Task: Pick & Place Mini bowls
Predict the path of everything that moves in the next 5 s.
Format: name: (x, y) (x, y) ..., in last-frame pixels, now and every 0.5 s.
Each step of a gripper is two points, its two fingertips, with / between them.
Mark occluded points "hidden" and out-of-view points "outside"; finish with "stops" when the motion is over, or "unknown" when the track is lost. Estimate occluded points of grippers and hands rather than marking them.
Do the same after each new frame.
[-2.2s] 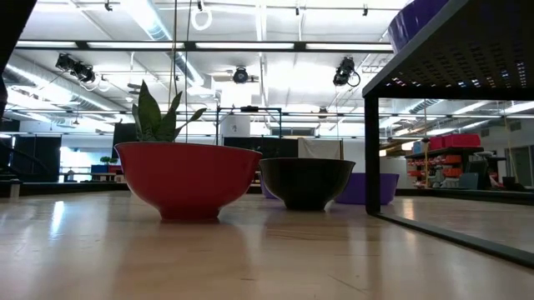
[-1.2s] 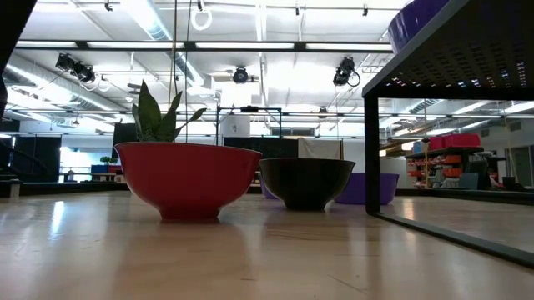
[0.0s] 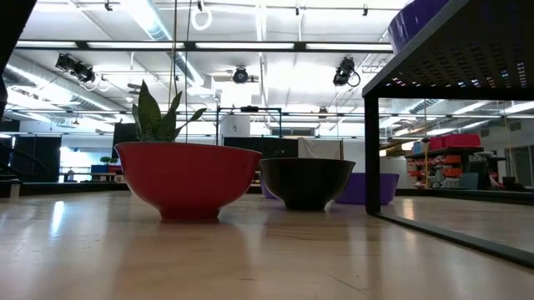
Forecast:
robot's left gripper: outside outside outside outside (246, 19)/(252, 11) (214, 76)/(217, 73) (214, 76)/(217, 73) (217, 79)/(220, 76) stops
robot's right gripper: outside outside outside outside outside (303, 42)/(302, 44) (390, 133)/(373, 132) (377, 154)/(357, 153) (373, 177)/(357, 175) (368, 190)/(359, 189) (365, 190)/(364, 190)

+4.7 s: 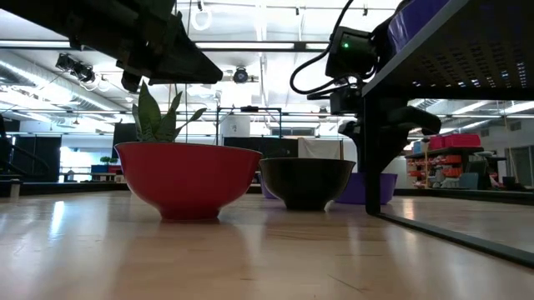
purple bowl: (364, 188) (363, 186) (369, 130) (371, 41) hidden (427, 0) (427, 5) (426, 8) (426, 12) (427, 16) (428, 18)
robot's right gripper: (365, 190)/(360, 189) (369, 187)/(369, 187) (375, 136)/(375, 136) (390, 8)/(390, 8) outside outside outside outside outside outside outside

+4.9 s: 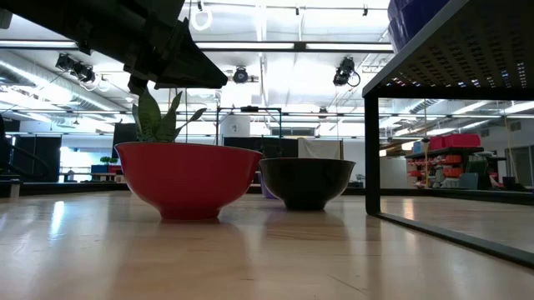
purple bowl: (428, 18) (428, 18) (429, 19) (429, 21) (428, 24) (429, 27) stops
robot's left gripper: (222, 84)/(226, 81) (222, 84)/(226, 81) (222, 84)/(226, 81) (222, 84)/(226, 81) (223, 84)/(226, 81) (223, 84)/(226, 81) (223, 84)/(226, 81) (223, 84)/(226, 81) (233, 59)/(235, 56) (228, 64)/(204, 55) (126, 106)/(74, 90)
robot's right gripper: outside outside outside outside outside outside/(529, 11) outside/(513, 14) outside outside outside outside

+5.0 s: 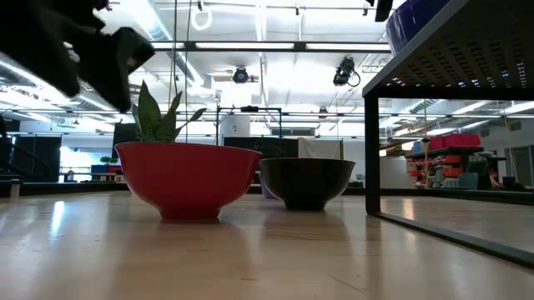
red bowl: (189, 179) (194, 158) (200, 137) (209, 108) (252, 19) (265, 9) (270, 16) (274, 17) stops
robot's left gripper: (126, 106)/(74, 90) (139, 166)/(104, 174) (148, 165)/(140, 166) (184, 85)/(183, 84) outside outside outside outside stops
robot's right gripper: outside outside outside outside outside outside outside/(284, 3) (291, 4)/(289, 6) (293, 6)/(288, 11) (289, 17)/(286, 20) (296, 11)/(287, 17)

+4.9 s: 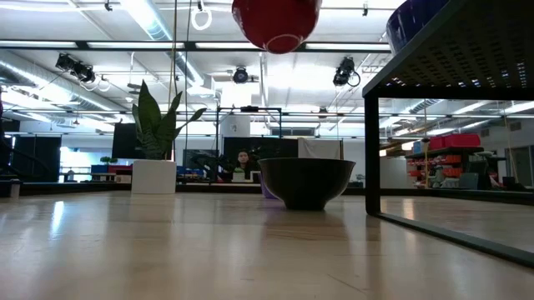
red bowl: (277, 16) (279, 19) (284, 31) (307, 42) (359, 5) hidden hidden hidden hidden hidden hidden
robot's left gripper: outside outside outside outside (247, 58)/(249, 58) (239, 99)/(242, 100) (233, 107)/(237, 109) stops
robot's right gripper: (295, 11)/(287, 17) (293, 11)/(287, 15) (292, 17)/(292, 17) (297, 45)/(297, 45) outside outside outside outside outside outside outside

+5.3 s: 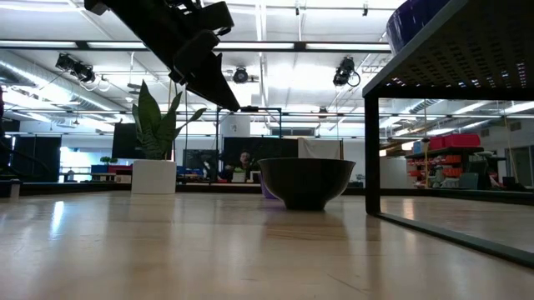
robot's left gripper: (233, 107)/(237, 108) (233, 107)/(237, 108) (233, 107)/(237, 108) (233, 107)/(237, 108) (233, 107)/(237, 108) (235, 104)/(239, 105) (257, 71)/(261, 68) (221, 49)/(224, 41) (210, 127)/(211, 128) (245, 109)/(232, 108) (274, 145)/(260, 151)
robot's right gripper: outside outside outside outside outside outside outside outside (269, 20)/(269, 21) (266, 21)/(266, 21) (271, 21)/(271, 22)

